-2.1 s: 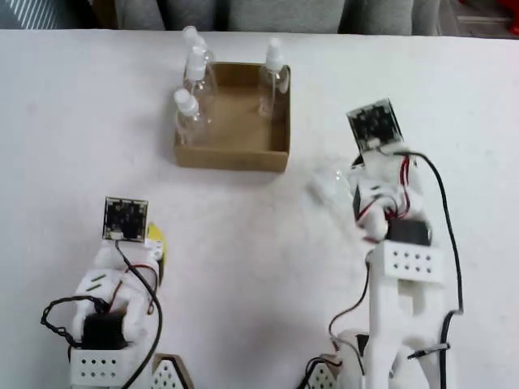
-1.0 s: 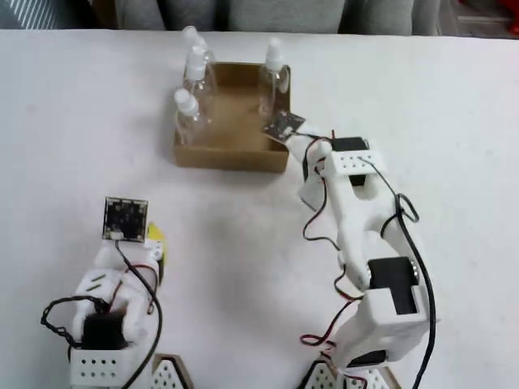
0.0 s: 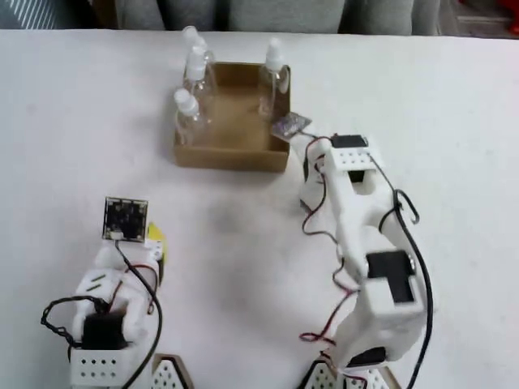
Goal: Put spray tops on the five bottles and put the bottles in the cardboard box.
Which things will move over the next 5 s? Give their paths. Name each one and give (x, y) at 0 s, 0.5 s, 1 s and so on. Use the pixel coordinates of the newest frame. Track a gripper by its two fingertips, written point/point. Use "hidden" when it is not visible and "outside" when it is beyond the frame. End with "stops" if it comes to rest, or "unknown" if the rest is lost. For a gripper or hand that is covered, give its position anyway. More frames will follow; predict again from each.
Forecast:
left gripper: (146, 224)/(152, 222) (146, 224)/(152, 222) (152, 224)/(158, 223) (186, 222)/(192, 222) (270, 246)/(276, 250) (299, 232)/(307, 237) (301, 225)/(316, 237) (297, 224)/(330, 243) (294, 223)/(322, 239) (290, 221)/(307, 233) (258, 222)/(270, 231)
right gripper: (313, 206)/(325, 197) (285, 204)/(297, 198) (302, 201)/(324, 197) (354, 209)/(381, 208) (375, 215)/(402, 216) (375, 213)/(402, 216) (370, 213)/(396, 214) (363, 215)/(389, 215) (362, 216)/(388, 216) (362, 216)/(388, 216) (354, 208)/(381, 205)

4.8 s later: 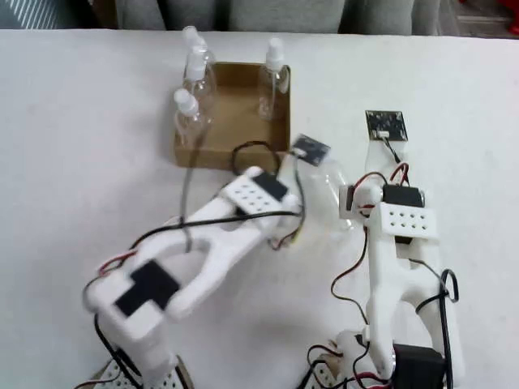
clear plastic bottle: (332, 195) (332, 195) (341, 196) (348, 195) (350, 196) (353, 198) (350, 205) (347, 206) (356, 203) (389, 201) (433, 207)
left gripper: (288, 220)/(298, 229) (213, 226)/(226, 234) (168, 230)/(184, 237) stops
right gripper: (362, 216)/(388, 216) (342, 197)/(370, 189) (327, 188)/(360, 173) (324, 196)/(358, 176) (325, 197)/(358, 176) (327, 198)/(358, 176) (325, 212)/(354, 186) (325, 216)/(352, 189) (332, 207)/(361, 183) (364, 196)/(396, 178) (411, 202)/(445, 187)

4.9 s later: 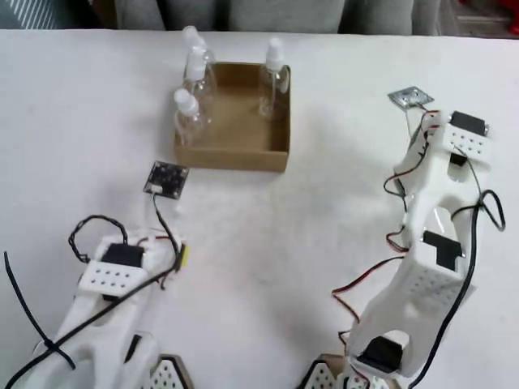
clear plastic bottle: (430, 207) (444, 211) (443, 210) (434, 211) (455, 209) (436, 201) (406, 192) (376, 182) (283, 169) (230, 216) (230, 220)
white spray top with tube: (174, 220) (174, 220) (174, 220) (174, 220) (174, 219) (167, 212) (157, 203) (148, 195) (101, 127) (69, 39) (189, 55)
left gripper: (169, 230)/(184, 237) (169, 230)/(184, 237) (169, 230)/(184, 237) (169, 230)/(184, 237) (169, 229)/(184, 236) (162, 219)/(177, 224) (153, 206)/(169, 209) (144, 194)/(161, 193) (86, 109)/(119, 105) (39, 12)/(88, 2) (165, 36)/(207, 28)
right gripper: (409, 201)/(442, 186) (423, 204)/(456, 191) (422, 206)/(454, 190) (413, 201)/(447, 187) (432, 194)/(468, 185) (412, 186)/(449, 180) (383, 178)/(421, 174) (353, 171)/(393, 168) (255, 163)/(297, 149) (201, 219)/(234, 193) (202, 224)/(234, 196)

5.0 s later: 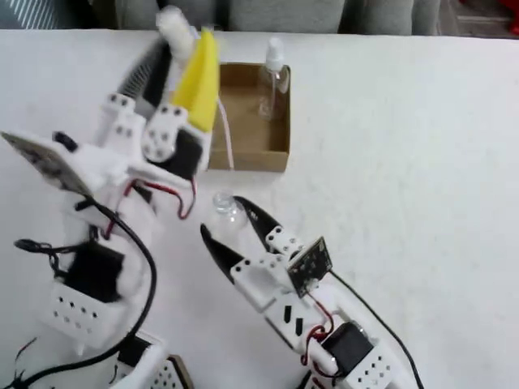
clear plastic bottle: (230, 220) (238, 214) (238, 214) (238, 214) (241, 214) (245, 213) (255, 207) (284, 189) (303, 164) (294, 137) (284, 118)
white spray top with tube: (189, 55) (180, 112) (197, 99) (200, 139) (228, 167) (234, 175) (251, 169) (290, 149) (317, 126) (309, 95) (295, 76)
left gripper: (165, 36)/(207, 28) (155, 92)/(195, 88) (176, 79)/(213, 77) (183, 125)/(217, 122) (214, 158)/(246, 158) (221, 165)/(263, 178) (209, 171)/(272, 197) (177, 177)/(230, 192) (169, 191)/(196, 193) (182, 213)/(194, 214) (189, 222)/(195, 224)
right gripper: (202, 224)/(234, 196) (210, 216)/(242, 190) (210, 216)/(242, 190) (211, 217)/(243, 191) (213, 216)/(246, 190) (216, 212)/(251, 188) (228, 202)/(265, 180) (260, 175)/(303, 160) (282, 144)/(328, 136) (276, 115)/(318, 109) (266, 97)/(304, 92)

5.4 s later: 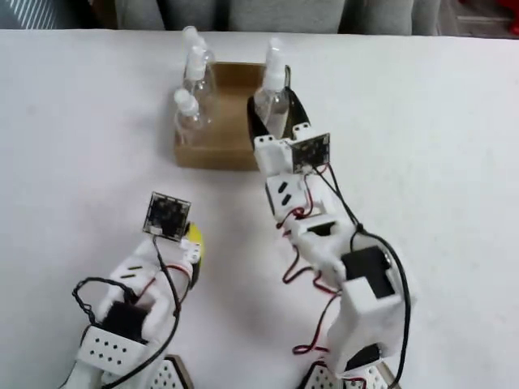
clear plastic bottle: (271, 115) (268, 115) (267, 124) (267, 128) (266, 123) (264, 122) (247, 157) (235, 184) (244, 169) (264, 125) (261, 119)
white spray top with tube: (274, 78) (269, 80) (265, 91) (264, 96) (264, 88) (276, 79) (263, 120) (254, 154) (264, 148) (276, 98) (267, 94)
left gripper: (189, 222)/(195, 224) (189, 222)/(195, 224) (189, 222)/(195, 224) (189, 222)/(195, 224) (178, 207)/(185, 207) (228, 213)/(233, 215) (232, 213)/(243, 223) (236, 214)/(250, 230) (233, 220)/(240, 232) (201, 230)/(207, 233) (153, 212)/(160, 211)
right gripper: (251, 97)/(287, 87) (248, 99)/(282, 89) (248, 110)/(281, 99) (247, 115)/(281, 104) (245, 105)/(279, 92) (248, 99)/(288, 92) (231, 140)/(273, 131) (218, 172)/(263, 162) (228, 156)/(272, 148) (248, 107)/(285, 101) (246, 105)/(281, 98)

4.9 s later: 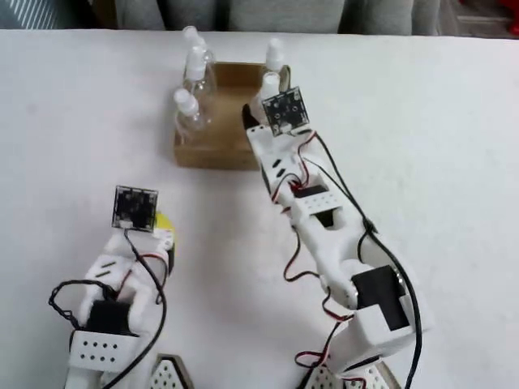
clear plastic bottle: (261, 118) (263, 120) (264, 120) (264, 119) (263, 116) (263, 113) (263, 109) (265, 107) (268, 106) (272, 104) (272, 100)
white spray top with tube: (268, 93) (267, 95) (266, 96) (264, 95) (263, 92) (261, 88) (260, 84) (263, 83) (269, 82) (274, 80) (272, 76)
right gripper: (246, 105)/(281, 97) (248, 109)/(281, 101) (250, 112)/(282, 104) (249, 111)/(282, 103) (248, 109)/(281, 100) (248, 105)/(281, 96) (247, 102)/(281, 92) (247, 101)/(286, 90) (251, 108)/(292, 94) (257, 118)/(298, 101) (257, 118)/(302, 100)

